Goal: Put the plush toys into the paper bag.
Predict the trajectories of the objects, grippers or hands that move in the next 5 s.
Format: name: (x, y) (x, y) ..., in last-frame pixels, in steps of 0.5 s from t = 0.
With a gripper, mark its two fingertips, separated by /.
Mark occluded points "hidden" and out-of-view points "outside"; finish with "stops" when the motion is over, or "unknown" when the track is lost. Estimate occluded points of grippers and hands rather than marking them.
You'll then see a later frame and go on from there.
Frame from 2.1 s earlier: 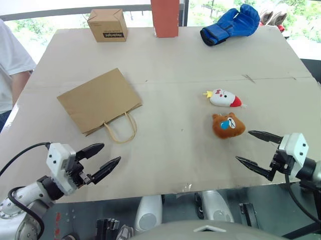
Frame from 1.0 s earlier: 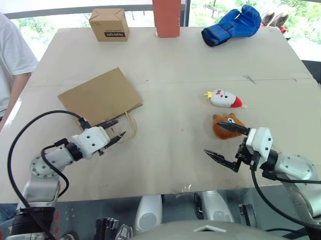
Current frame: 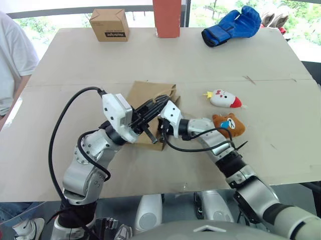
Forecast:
brown paper bag: (148, 115) (146, 114) (144, 111) (142, 109) (143, 109) (143, 109) (141, 110) (138, 112) (138, 112) stops
brown bear plush toy: (229, 125) (228, 125) (228, 125) (227, 125) (225, 120) (203, 112) (172, 106) hidden (147, 116) (146, 115) (145, 112)
white and red plush toy: (224, 98) (224, 98) (224, 98) (224, 98) (224, 98) (224, 98) (224, 98) (224, 98) (223, 98) (218, 96) (186, 100)
left gripper: (168, 95)/(170, 97) (157, 87)/(159, 89) (152, 81)/(153, 83) (146, 76)/(147, 77) (152, 76)/(154, 77) (159, 76)/(160, 78) (164, 78)/(165, 80) (157, 81)/(160, 83) (150, 79)/(152, 81) (148, 74)/(150, 76) (152, 70)/(154, 72)
right gripper: (139, 116)/(138, 119) (152, 113)/(148, 123) (172, 105)/(162, 121) (191, 96)/(177, 119) (219, 107)/(211, 118) (204, 108)/(202, 113) (159, 105)/(157, 110) (146, 105)/(140, 119) (188, 89)/(176, 108) (210, 85)/(200, 97) (181, 95)/(175, 104)

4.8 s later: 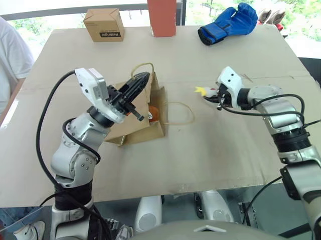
brown paper bag: (135, 111) (137, 112) (135, 115) (139, 112) (142, 99) (142, 97) (145, 100) (142, 99) (147, 98) (150, 90) (152, 83)
brown bear plush toy: (146, 113) (144, 110) hidden hidden hidden (144, 104) (143, 105) (140, 101) (141, 98) hidden hidden
white and red plush toy: (215, 94) (158, 107) (156, 112) (155, 113) (149, 111) (156, 113) (153, 115) (149, 113) (138, 102) (141, 95) (143, 87)
left gripper: (148, 72)/(150, 74) (157, 69)/(159, 70) (159, 67)/(161, 68) (163, 67)/(165, 68) (155, 75)/(157, 77) (150, 70)/(151, 71) (145, 70)/(146, 71) (132, 58)/(133, 59) (127, 58)/(129, 59) (123, 47)/(125, 49) (119, 37)/(121, 39)
right gripper: (210, 89)/(203, 97) (152, 102)/(147, 112) (148, 106)/(144, 116) (147, 107)/(143, 118) (139, 105)/(134, 115) (163, 100)/(155, 122) (194, 112)/(181, 125) (183, 115)/(170, 123) (169, 106)/(168, 109) (173, 87)/(171, 89) (176, 68)/(175, 70)

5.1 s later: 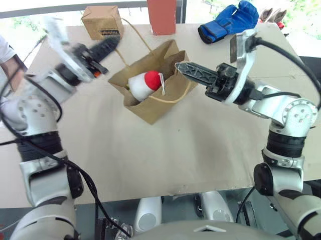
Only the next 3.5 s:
brown paper bag: (153, 82) (161, 86) (164, 86) (167, 85) (173, 77) (178, 84) (184, 92) (174, 103)
white and red plush toy: (144, 86) (161, 82) (163, 81) (164, 76) (168, 68) (173, 72) (180, 79) (174, 94)
left gripper: (118, 35)/(120, 37) (106, 50)/(116, 52) (112, 77)/(124, 85) (139, 86)/(145, 97) (152, 86)/(165, 95) (153, 89)/(162, 94) (152, 92)/(157, 94) (142, 97)/(149, 115)
right gripper: (177, 64)/(176, 66) (197, 71)/(190, 76) (223, 91)/(221, 94) (160, 101)/(159, 104) (159, 101)/(157, 103) (187, 103)/(180, 115) (220, 106)/(207, 130) (231, 107)/(216, 131)

